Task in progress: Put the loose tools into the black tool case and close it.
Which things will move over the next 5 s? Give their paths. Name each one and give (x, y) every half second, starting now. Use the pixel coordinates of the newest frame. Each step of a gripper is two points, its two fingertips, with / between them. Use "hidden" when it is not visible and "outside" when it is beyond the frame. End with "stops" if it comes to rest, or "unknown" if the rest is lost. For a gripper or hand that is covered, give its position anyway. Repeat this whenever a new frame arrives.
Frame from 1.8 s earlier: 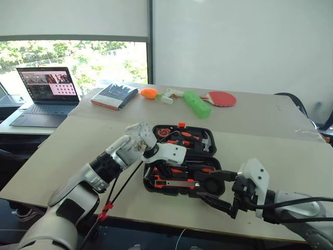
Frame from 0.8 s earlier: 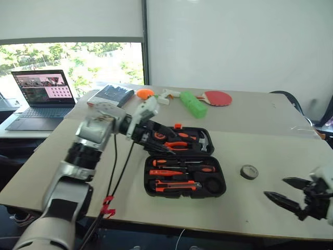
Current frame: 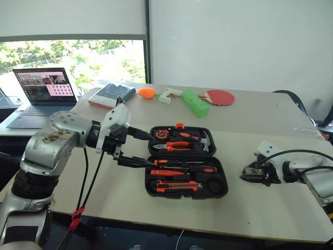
black tool case: (184, 164) (184, 164) (184, 164) (184, 164) (184, 164) (184, 164) (184, 164) (182, 167) (178, 177) stops
black tape roll: (249, 172) (249, 172) (227, 165) (217, 179) (215, 185) (215, 186) (215, 186) (213, 191) (209, 204) stops
orange utility knife: (177, 186) (177, 186) (177, 186) (177, 186) (177, 186) (177, 186) (177, 186) (174, 189) (169, 201) stops
left gripper: (155, 139)/(155, 165) (155, 137)/(155, 164) (155, 136)/(155, 163) (156, 137)/(156, 163) (155, 137)/(155, 164) (153, 145)/(153, 167) (149, 159)/(149, 170) (144, 172)/(143, 174) (138, 178)/(138, 181) (137, 158)/(136, 160) (149, 154)/(148, 156)
right gripper: (245, 168)/(239, 177) (245, 167)/(241, 174) (223, 164)/(219, 171) (214, 179)/(210, 186) (212, 176)/(207, 194) (216, 168)/(213, 186) (219, 169)/(218, 178) (219, 173)/(219, 176) (218, 185)/(218, 188) (217, 165)/(217, 167) (208, 161)/(208, 163)

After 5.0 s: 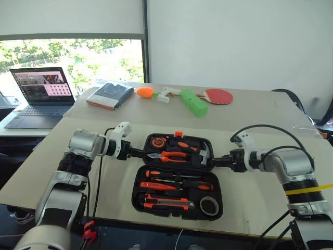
black tool case: (178, 178) (177, 178) (178, 176) (179, 169) (180, 162) (178, 164) (176, 173) (174, 180) (174, 180) (175, 179) (176, 177)
black tape roll: (209, 206) (208, 206) (210, 204) (207, 200) (204, 195) (202, 194) hidden hidden hidden hidden hidden
orange utility knife: (168, 203) (167, 202) (169, 201) (167, 195) (166, 188) (164, 186) hidden hidden hidden hidden hidden
left gripper: (149, 154)/(148, 156) (149, 153)/(149, 155) (149, 152)/(148, 154) (149, 146)/(149, 148) (148, 139)/(149, 142) (139, 141)/(142, 145) (117, 148)/(127, 157) (114, 147)/(126, 162) (145, 146)/(146, 149) (156, 151)/(155, 153) (169, 150)/(168, 152)
right gripper: (208, 161)/(208, 163) (207, 160)/(207, 162) (209, 158)/(209, 160) (212, 156)/(211, 158) (215, 153)/(213, 156) (216, 164)/(214, 172) (218, 189)/(214, 210) (217, 214)/(212, 245) (203, 218)/(202, 224) (199, 206)/(199, 208) (199, 209)/(199, 211)

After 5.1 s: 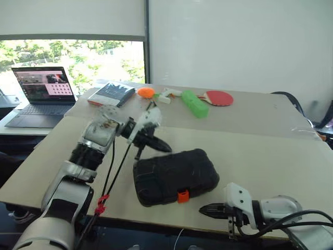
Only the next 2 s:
left gripper: (172, 149)/(171, 152) (179, 174)/(177, 176) (177, 173)/(175, 174) (177, 170)/(175, 172) (140, 150)/(142, 166)
right gripper: (199, 209)/(199, 211) (182, 205)/(182, 207) (181, 201)/(181, 203) (178, 196)/(178, 198) (236, 159)/(229, 180)

